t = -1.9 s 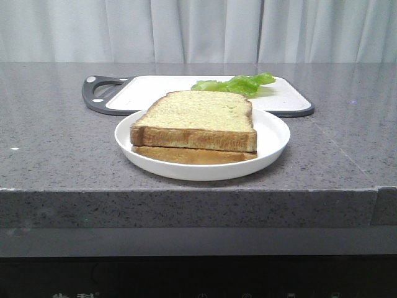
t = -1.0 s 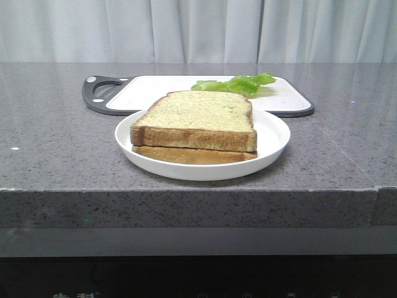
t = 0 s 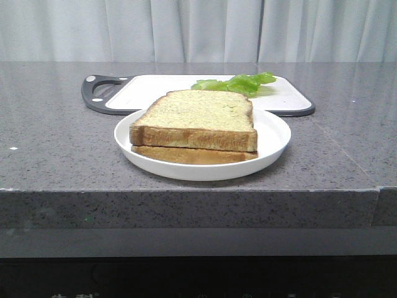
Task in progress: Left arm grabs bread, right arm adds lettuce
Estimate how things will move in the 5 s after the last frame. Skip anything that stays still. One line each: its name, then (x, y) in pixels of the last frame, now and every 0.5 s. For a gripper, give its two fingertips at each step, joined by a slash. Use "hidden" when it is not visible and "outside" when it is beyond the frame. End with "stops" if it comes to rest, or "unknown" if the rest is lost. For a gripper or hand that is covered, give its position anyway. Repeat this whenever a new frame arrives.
slice of bread: (195, 121) (195, 121) (195, 121) (195, 121) (195, 121) (196, 121) (198, 121) (195, 115) (186, 101) (114, 61) (59, 45)
robot's left gripper: outside outside outside outside (83, 7)/outside (183, 68)/(210, 57) (194, 98)/(220, 89) (205, 94)/(212, 92) (196, 49)/(200, 47) outside outside

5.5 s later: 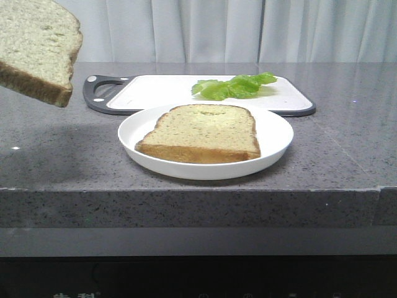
slice of bread: (22, 47) (14, 53) (9, 56) (9, 56) (9, 57) (9, 57) (9, 57) (9, 55) (10, 52) stops
green lettuce leaf: (233, 86) (233, 86) (233, 86) (233, 86) (233, 86) (235, 87) (233, 55) (231, 14) (219, 1) (205, 68) (200, 104)
robot's right gripper: outside (339, 10)/(371, 5) (262, 40)/(287, 39) (235, 78)/(257, 77) (244, 84)/(266, 81) (251, 86)/(259, 84) (253, 73)/(256, 73) (248, 6)/(251, 6) outside (236, 73)/(239, 72) (226, 104)/(229, 103)

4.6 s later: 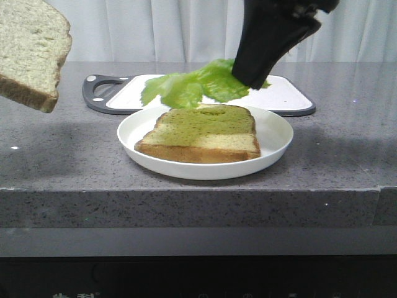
slice of bread: (10, 52) (10, 52) (10, 52) (15, 45) (78, 22) (169, 59) (201, 89) (203, 96) (197, 100) stops
green lettuce leaf: (202, 83) (200, 109) (204, 120) (207, 120) (208, 119) (208, 120) (214, 124) (217, 125) (217, 121) stops
robot's left gripper: outside outside outside outside outside outside (204, 50)/(212, 44) (191, 66)/(214, 51) (171, 63)/(217, 34) outside outside
robot's right gripper: (231, 82)/(234, 81) (227, 109)/(230, 108) (221, 113)/(241, 109) (242, 39)/(274, 37) outside outside outside outside outside outside outside

